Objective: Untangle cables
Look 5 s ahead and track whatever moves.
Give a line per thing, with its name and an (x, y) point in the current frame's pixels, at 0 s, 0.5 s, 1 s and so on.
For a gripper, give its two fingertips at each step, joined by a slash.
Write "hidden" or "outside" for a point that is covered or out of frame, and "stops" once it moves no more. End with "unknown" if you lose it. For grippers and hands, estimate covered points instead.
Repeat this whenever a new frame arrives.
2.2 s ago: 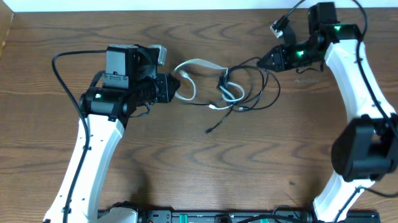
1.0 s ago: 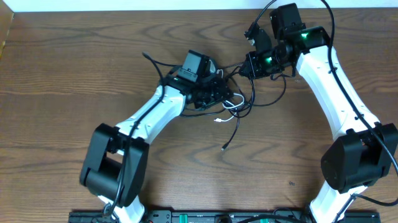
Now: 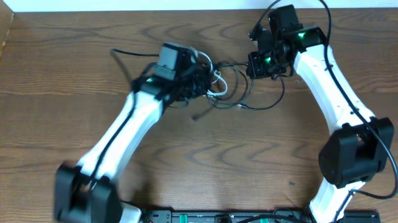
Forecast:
white cable: (210, 76) (206, 77) (212, 70) (204, 73) (189, 89) (189, 92) (192, 97) stops
long black cable: (239, 87) (238, 87) (236, 83) (233, 86) (228, 93) stops
thin black cable: (215, 92) (206, 90) (204, 79) (198, 84) (192, 102) (193, 111) (192, 124) stops
robot's left gripper: (208, 84)/(209, 84) (200, 76)/(201, 76) (202, 55)/(203, 55) (177, 41)/(177, 41) (178, 84)/(179, 83) (192, 96)/(200, 94) (192, 96)/(200, 94) (192, 95)/(200, 93) (181, 92)/(195, 90) (187, 92)/(202, 89) (197, 97)/(212, 95)
robot's right gripper: (248, 73)/(248, 73) (245, 90)/(245, 90) (249, 90)/(249, 90) (247, 90)/(251, 90) (240, 92)/(254, 92) (239, 70)/(257, 69) (239, 71)/(257, 69) (239, 70)/(257, 69) (240, 74)/(260, 73) (254, 71)/(280, 73) (259, 71)/(285, 73)

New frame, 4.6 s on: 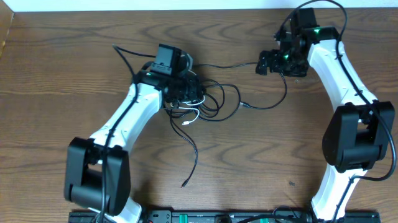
white cable: (192, 97) (192, 97) (192, 97) (190, 97) (189, 85) (189, 87) (189, 89) (188, 90) (187, 92) (189, 92) (191, 93)
thin black cable: (192, 124) (192, 124) (192, 124) (192, 124) (190, 110) (190, 112) (190, 115) (185, 115) (178, 116) (180, 116) (183, 116)
robot's left gripper: (191, 93)/(206, 91) (198, 97)/(212, 95) (198, 99)/(212, 97) (200, 97)/(201, 97) (208, 75)/(209, 75) (208, 73)/(209, 73) (209, 74)/(210, 73) (209, 74)/(210, 73) (209, 74)/(210, 73) (208, 74)/(209, 74) (212, 77)/(213, 77)
robot's right gripper: (257, 71)/(283, 73) (259, 71)/(285, 73) (259, 72)/(285, 73) (256, 71)/(282, 72) (234, 66)/(253, 65) (221, 64)/(229, 62) (205, 69)/(215, 70) (204, 75)/(214, 76) (205, 79)/(208, 80) (224, 73)/(234, 74) (218, 89)/(222, 77)

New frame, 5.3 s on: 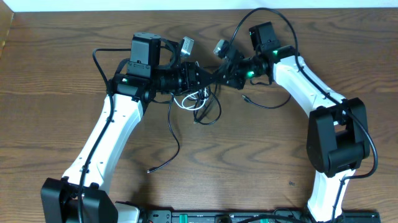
white cable: (193, 94) (197, 94) (199, 91) (195, 83) (183, 79) (174, 71) (166, 65) (166, 71) (185, 85) (194, 91) (188, 103)
long black cable: (231, 90) (238, 91) (241, 90) (238, 87) (231, 82) (224, 77) (218, 72) (219, 73) (215, 81) (219, 82) (214, 88)
thin black cable: (184, 116) (198, 113) (205, 109) (201, 104) (191, 98) (180, 92) (170, 86) (167, 88) (177, 93) (179, 103) (172, 114)
robot's left gripper: (214, 78)/(215, 78) (213, 79)/(213, 79) (211, 81)/(212, 81) (208, 54)/(209, 53) (182, 42)/(182, 40) (173, 25)/(173, 24) (173, 25)/(172, 24) (173, 26)/(173, 25) (157, 60)/(157, 58) (148, 93)/(148, 92) (150, 100)/(151, 99)
robot's right gripper: (213, 79)/(214, 76) (277, 46)/(277, 46) (319, 47)/(319, 47) (245, 61)/(255, 59) (211, 79)/(221, 74) (177, 79)/(188, 73) (167, 67)/(178, 65) (176, 78)/(176, 78) (210, 91)/(210, 91) (234, 82)/(234, 82) (287, 72)/(287, 72)

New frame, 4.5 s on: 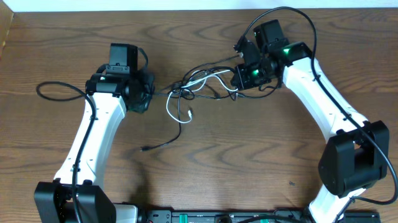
white cable: (194, 91) (188, 103) (183, 114) (183, 115) (183, 115) (180, 116) (173, 122) (182, 117) (192, 113) stops
long black cable: (219, 82) (214, 88) (208, 94) (208, 94) (208, 94) (206, 95) (200, 100) (207, 96) (215, 92) stops
thin black cable: (179, 103) (172, 114) (164, 126) (164, 126) (164, 126) (162, 128) (156, 134) (163, 130) (172, 126) stops
robot's left gripper: (148, 93)/(148, 92) (150, 100)/(151, 99) (140, 102)/(145, 100) (146, 107)/(167, 102) (152, 115)/(167, 112) (154, 124)/(164, 122) (143, 134)/(152, 131) (160, 117)/(169, 116) (164, 109)/(172, 109) (163, 117)/(172, 118) (164, 119)/(173, 120)
robot's right gripper: (234, 82)/(234, 82) (287, 72)/(287, 72) (299, 78)/(304, 79) (278, 75)/(291, 75) (277, 75)/(291, 75) (277, 75)/(291, 75) (276, 74)/(291, 74) (276, 74)/(291, 74) (276, 75)/(291, 75) (273, 75)/(287, 75) (273, 75)/(288, 75)

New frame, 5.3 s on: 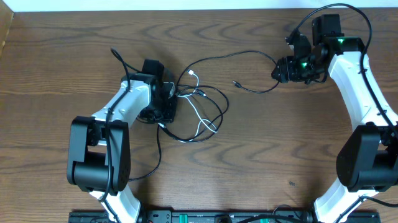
white cable: (192, 113) (190, 116) (198, 110) (197, 99) (197, 94) (212, 88) (205, 93) (203, 83) (203, 82) (205, 87) (208, 93)
long black cable: (215, 92) (214, 94) (218, 94) (218, 89) (216, 87) (226, 82) (221, 89) (222, 86) (222, 86) (225, 89) (229, 92)
thin black cable: (172, 126) (170, 128) (180, 121) (181, 104) (180, 96) (191, 91) (184, 105) (184, 85) (184, 73) (187, 76) (190, 82)
robot's left gripper: (164, 120)/(173, 121) (167, 124)/(170, 124) (182, 90)/(184, 90) (177, 67)/(178, 66) (179, 62)/(180, 61) (178, 61)/(178, 60) (165, 69)/(166, 69) (174, 32)/(174, 32) (176, 18)/(176, 18) (201, 35)/(201, 35) (201, 36)/(201, 36)
robot's right gripper: (273, 75)/(288, 75) (272, 75)/(288, 74) (237, 70)/(248, 67) (207, 73)/(214, 68) (185, 80)/(196, 68) (211, 65)/(211, 65) (296, 30)/(296, 30) (254, 48)/(263, 43) (223, 50)/(232, 43) (208, 54)/(217, 49) (202, 73)/(202, 73)

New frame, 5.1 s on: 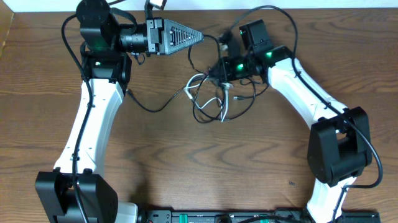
white cable: (208, 94) (231, 92) (232, 89) (227, 86) (223, 84) (223, 84) (223, 84) (219, 56) (210, 50) (198, 55) (187, 62)
long black cable: (229, 93) (244, 93) (245, 90) (243, 85) (241, 81) (241, 81) (241, 81) (239, 80) (237, 80) (236, 84) (234, 87)
thin black cable: (190, 83) (205, 76) (203, 80) (197, 86) (192, 93) (192, 93) (192, 93) (191, 90) stops
robot's left gripper: (201, 36)/(200, 36) (187, 28)/(187, 28) (167, 72)/(168, 72) (149, 94)/(150, 94) (163, 86)/(174, 86) (193, 85)/(207, 86) (218, 90)/(235, 94) (225, 69)/(226, 70) (209, 45)/(210, 46) (181, 30)/(182, 30) (156, 7)/(158, 7)
robot's right gripper: (214, 73)/(214, 73) (254, 70)/(254, 70) (255, 61)/(255, 61) (328, 13)/(328, 13) (302, 32)/(312, 34) (302, 40)/(314, 41) (296, 43)/(310, 45) (285, 46)/(300, 46) (263, 49)/(279, 47) (225, 80)/(237, 71) (215, 78)/(226, 68)

